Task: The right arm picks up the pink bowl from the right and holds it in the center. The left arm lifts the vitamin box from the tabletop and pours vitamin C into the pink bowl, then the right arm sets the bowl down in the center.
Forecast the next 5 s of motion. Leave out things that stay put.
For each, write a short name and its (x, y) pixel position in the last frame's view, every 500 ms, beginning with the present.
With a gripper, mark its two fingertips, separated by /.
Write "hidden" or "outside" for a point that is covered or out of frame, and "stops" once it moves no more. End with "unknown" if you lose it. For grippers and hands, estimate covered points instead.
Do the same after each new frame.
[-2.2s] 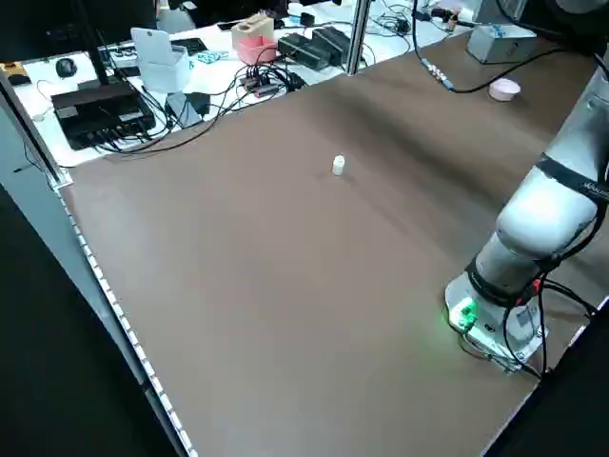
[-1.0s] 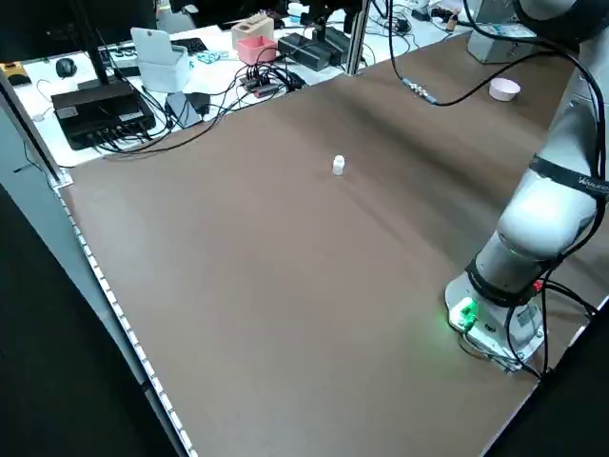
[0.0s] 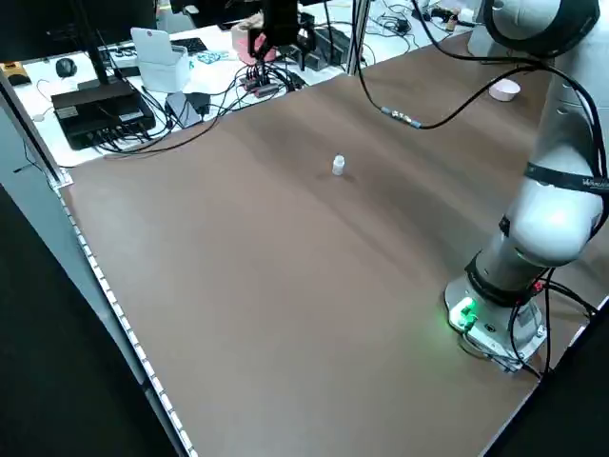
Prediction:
pink bowl: (504, 89) hidden hidden hidden hidden hidden hidden (499, 79) (494, 70) hidden hidden
left gripper: (260, 72)/(303, 70) (249, 96)/(279, 105) (238, 119)/(255, 140) (262, 137)/(278, 159) (283, 150)/(298, 172) (300, 154)/(315, 175) (317, 159)/(332, 177) (329, 161)/(343, 180) (333, 162)/(346, 180) (335, 163)/(347, 177) (337, 164)/(348, 174)
right gripper: outside outside (509, 52)/(523, 56) (507, 67)/(520, 71) (507, 76)/(518, 80) (508, 77)/(516, 81) (509, 79)/(515, 82) (507, 73)/(511, 75) (500, 65)/(504, 67) (491, 68)/(495, 70) (482, 72)/(486, 73)

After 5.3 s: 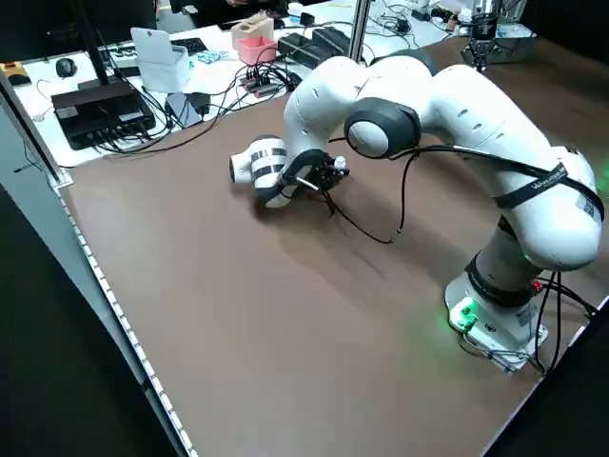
white vitamin bottle: (339, 166) (341, 151) (343, 136) (350, 116) (360, 92) (377, 73) (399, 58) (422, 43) hidden hidden hidden
left gripper: (338, 165)/(348, 172) (339, 150)/(349, 157) (341, 136)/(351, 142) (347, 116)/(356, 122) (357, 92)/(365, 98) (374, 73)/(382, 79) (397, 58)/(404, 64) (419, 43)/(426, 49) (434, 40)/(440, 46) (447, 40)/(452, 46) (458, 40)/(463, 47)
right gripper: (478, 73)/(481, 75) (470, 80)/(474, 82) (463, 87)/(466, 89) (457, 89)/(461, 91) (454, 89)/(457, 91) stops

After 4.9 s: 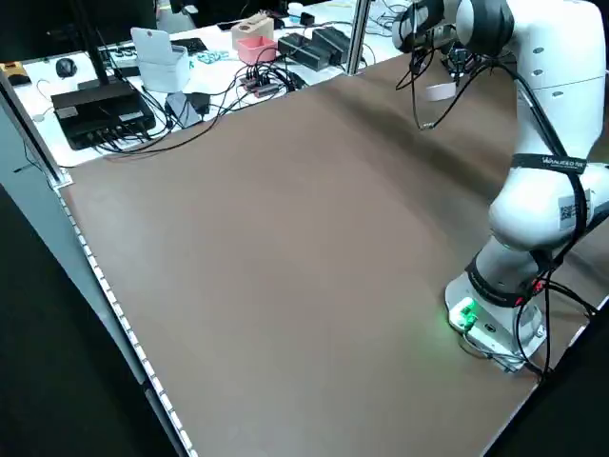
left gripper: (458, 40)/(462, 47) (460, 44)/(464, 50) (462, 47)/(465, 54) (462, 49)/(465, 56) (461, 50)/(464, 57) stops

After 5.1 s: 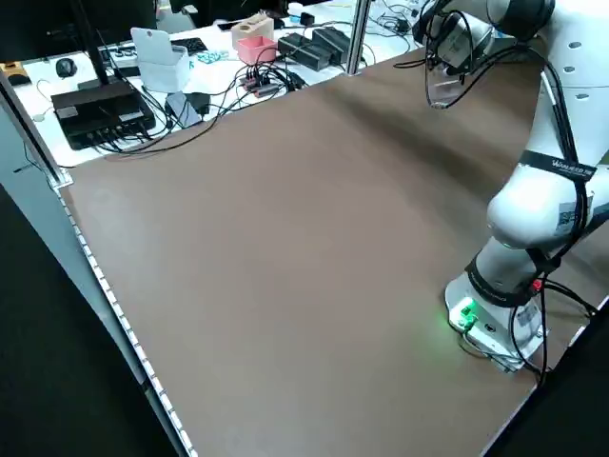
left gripper: (458, 53)/(463, 59) (458, 53)/(463, 59) (458, 53)/(463, 59) (459, 54)/(464, 60) (460, 54)/(464, 62) (464, 54)/(470, 61) (451, 53)/(458, 60) (428, 53)/(436, 59) (400, 76)/(408, 82) (368, 111)/(377, 117) (337, 145)/(346, 152)
right gripper: (460, 84)/(463, 86) (460, 84)/(463, 86) (460, 84)/(463, 86) (460, 84)/(464, 86) (460, 84)/(464, 86) (461, 84)/(464, 86) (461, 85)/(465, 87) (461, 86)/(465, 88) (456, 90)/(462, 93) (449, 95)/(457, 99) (441, 100)/(452, 105)

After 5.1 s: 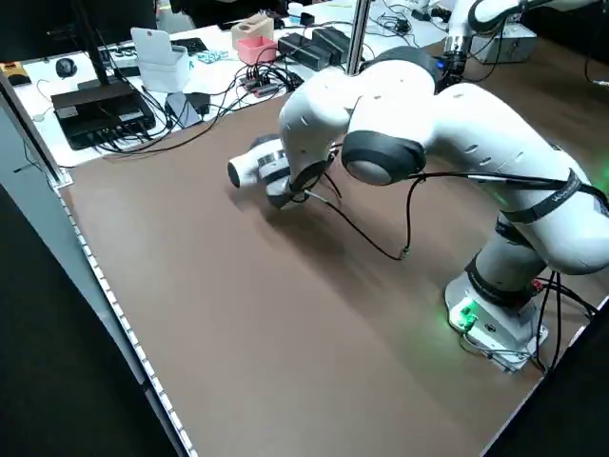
left gripper: (328, 154)/(338, 161) (325, 161)/(335, 167) (321, 167)/(332, 172) (316, 159)/(334, 173) (308, 147)/(325, 163) (302, 131)/(319, 149) (308, 97)/(326, 117) (317, 86)/(340, 104) (327, 74)/(353, 90) (333, 64)/(363, 76) (334, 57)/(365, 62)
right gripper: (439, 102)/(451, 107) (453, 64)/(469, 68) (466, 31)/(484, 35) outside outside outside outside outside outside outside outside

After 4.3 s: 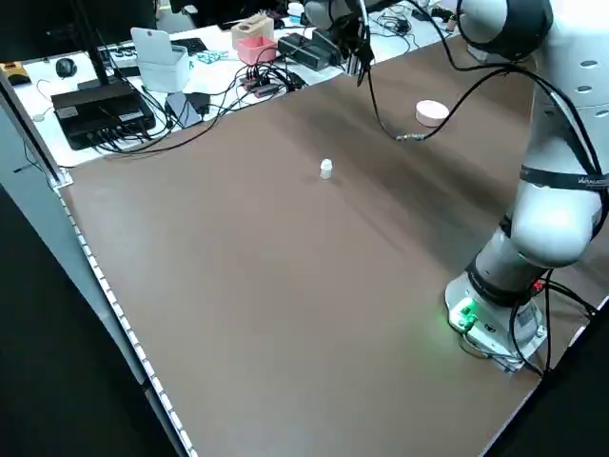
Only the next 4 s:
left gripper: (333, 67)/(362, 81) (334, 59)/(364, 67) (334, 52)/(367, 52) (335, 47)/(369, 41) outside outside outside outside (325, 14)/(366, 11)

